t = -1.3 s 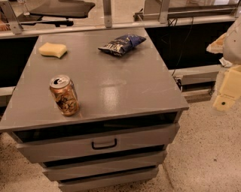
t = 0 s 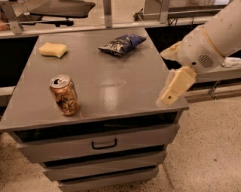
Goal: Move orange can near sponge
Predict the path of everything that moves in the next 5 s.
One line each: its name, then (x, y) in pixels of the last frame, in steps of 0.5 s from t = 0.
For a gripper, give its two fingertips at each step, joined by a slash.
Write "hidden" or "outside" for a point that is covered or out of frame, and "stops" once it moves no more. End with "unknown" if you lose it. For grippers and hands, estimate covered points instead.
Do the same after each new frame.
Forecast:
orange can: (65, 95) (65, 95) (65, 95) (65, 95) (65, 95) (65, 95) (64, 96) (59, 99) (64, 93) (74, 82) (74, 81)
robot gripper: (160, 105)/(161, 54) (120, 103)/(126, 53) (103, 102)/(110, 52) (94, 105)/(102, 54) (75, 111)/(87, 59) (58, 121)/(71, 68) (49, 126)/(60, 75) (46, 116)/(55, 83) (51, 100)/(60, 78) (61, 89)/(71, 66) (60, 87)/(71, 66)

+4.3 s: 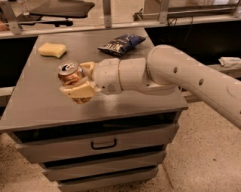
orange can: (75, 82) (74, 81) (77, 73) (83, 62) (86, 50) (86, 42) (79, 43) (74, 44) (68, 45) (64, 45) (62, 47)
robot gripper: (61, 89)/(72, 67) (60, 88)/(71, 66) (65, 79)/(75, 59) (72, 67)/(80, 48) (76, 55)/(84, 38) (77, 47)/(84, 31) (71, 47)/(78, 33) (65, 47)/(73, 34) (58, 47)/(67, 35) (54, 48)/(63, 36) (52, 54)/(63, 36)

